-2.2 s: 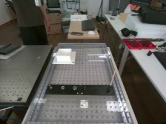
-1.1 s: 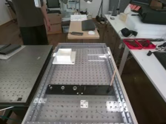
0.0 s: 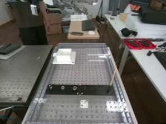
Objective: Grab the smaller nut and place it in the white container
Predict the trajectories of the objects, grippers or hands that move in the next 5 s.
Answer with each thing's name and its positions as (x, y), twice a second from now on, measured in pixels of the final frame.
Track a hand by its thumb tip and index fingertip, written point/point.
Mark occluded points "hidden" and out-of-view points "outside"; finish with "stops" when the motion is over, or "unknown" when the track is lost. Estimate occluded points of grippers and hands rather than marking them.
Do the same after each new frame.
five-fingered robot hand: (65, 10)/(90, 2) (66, 17)/(88, 8) (63, 29)/(87, 19) (59, 44)/(81, 33) (55, 61)/(72, 50) (51, 74)/(66, 63) (48, 83)/(62, 73) (48, 86)/(57, 77) (49, 87)/(55, 82) (50, 88)/(55, 84) (50, 88)/(54, 85)
bare human hand on the right: (46, 29)/(48, 32) (46, 29)/(48, 32) outside outside (30, 29)/(33, 31) (29, 30)/(32, 33) (26, 33)/(29, 35) (25, 33)/(28, 36) stops
gloved human hand on the left: outside outside outside outside (11, 8)/(16, 4) (12, 11)/(17, 8) (13, 16)/(19, 14) (14, 20)/(20, 16) (14, 22)/(20, 18) (15, 24)/(20, 20) (15, 25)/(21, 22)

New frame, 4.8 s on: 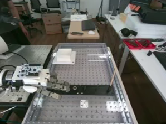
five-fingered robot hand: (50, 88)/(54, 85) (50, 88)/(53, 86) stops
gloved human hand on the left: (15, 25)/(21, 21) (16, 27)/(21, 23) (16, 27)/(21, 25) (16, 28)/(20, 26) (17, 28)/(20, 26) (17, 28)/(20, 26) (18, 28)/(20, 27) (18, 28)/(20, 27) (17, 29)/(20, 27) (17, 29)/(20, 27) (18, 27)/(20, 26)

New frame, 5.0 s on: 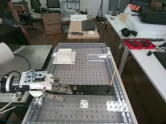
small metal nut: hidden hidden (51, 62) (52, 54) (56, 50) (59, 49) hidden hidden hidden (69, 55) (69, 55)
five-fingered robot hand: (51, 88)/(53, 87) (51, 81)/(53, 80) (50, 68)/(52, 67) (51, 54)/(54, 54) (55, 50)/(58, 49) (57, 49)/(60, 48) (56, 51)/(61, 51) (59, 45)/(70, 44) (66, 34)/(84, 30) (73, 23)/(97, 16) (88, 17)/(124, 6)
bare human hand on the right: (24, 34)/(27, 37) (24, 34)/(27, 37) (24, 34)/(27, 37) outside outside outside outside outside outside (78, 24)/(82, 22) (82, 27)/(88, 26)
gloved human hand on the left: (18, 27)/(20, 26) (16, 21)/(19, 20) (20, 14)/(23, 13) (26, 13)/(29, 12) outside outside outside outside outside outside outside

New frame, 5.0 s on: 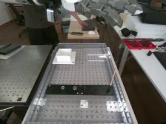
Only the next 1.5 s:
five-fingered robot hand: (88, 17)/(124, 6) (90, 17)/(131, 8) (89, 19)/(128, 9) (87, 19)/(123, 9)
bare human hand on the right: (82, 27)/(88, 26) (82, 26)/(88, 25) (82, 27)/(88, 25) (68, 27)/(71, 28)

